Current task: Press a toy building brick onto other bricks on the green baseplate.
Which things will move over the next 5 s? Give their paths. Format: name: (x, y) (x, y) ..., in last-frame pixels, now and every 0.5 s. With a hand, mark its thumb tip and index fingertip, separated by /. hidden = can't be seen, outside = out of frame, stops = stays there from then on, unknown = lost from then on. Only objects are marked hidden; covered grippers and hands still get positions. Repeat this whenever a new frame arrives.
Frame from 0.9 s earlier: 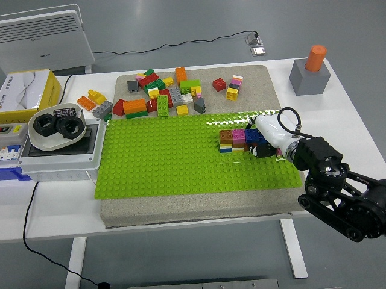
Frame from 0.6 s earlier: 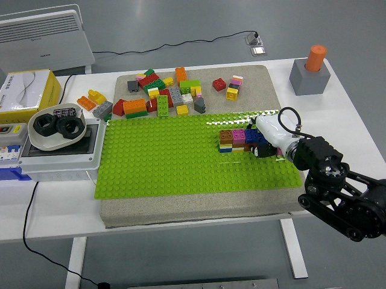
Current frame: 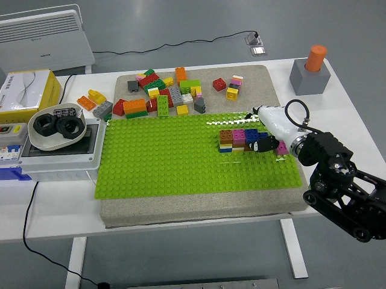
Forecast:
white and black robot hand: (249, 144)/(245, 119) (241, 135)/(252, 110) (244, 138)/(257, 122) (240, 143)/(252, 128) (240, 144)/(252, 131) (240, 145)/(252, 131) stops

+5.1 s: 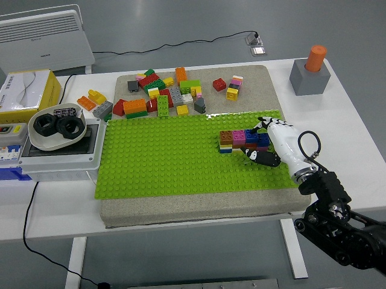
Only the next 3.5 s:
white and black robot hand: (241, 148)/(252, 132) (241, 148)/(252, 132) (239, 146)/(250, 131) (239, 136)/(250, 121) (248, 136)/(260, 114) (249, 136)/(262, 111) (250, 132)/(262, 106) (256, 122)/(267, 101)

